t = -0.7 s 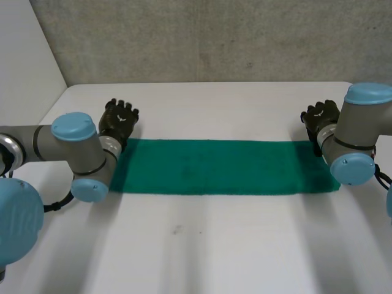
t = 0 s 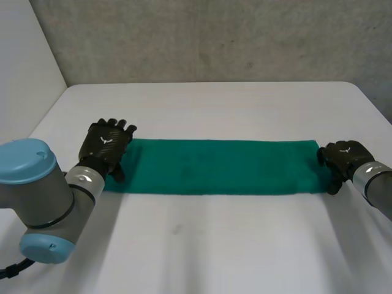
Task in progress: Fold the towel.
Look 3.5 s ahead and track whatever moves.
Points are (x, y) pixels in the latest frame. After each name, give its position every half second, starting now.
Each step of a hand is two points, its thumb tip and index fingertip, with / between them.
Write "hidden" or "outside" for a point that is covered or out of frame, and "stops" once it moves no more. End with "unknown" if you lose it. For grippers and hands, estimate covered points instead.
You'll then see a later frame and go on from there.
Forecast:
green towel: (223, 167) (223, 172) (224, 177) (224, 178) (219, 181) (213, 181) (208, 181) (208, 181)
left robot hand: (120, 179)/(133, 128) (119, 181)/(133, 129) (118, 182)/(132, 130) (160, 175)/(177, 120) (159, 177)/(172, 121) (173, 191)/(181, 138) (189, 198)/(192, 146) (173, 174)/(178, 115)
right robot hand: (331, 192)/(321, 161) (269, 186)/(250, 158) (207, 181)/(180, 154) (242, 192)/(217, 152) (262, 177)/(240, 142) (245, 186)/(225, 147) (235, 190)/(219, 142) (251, 145)/(243, 92)

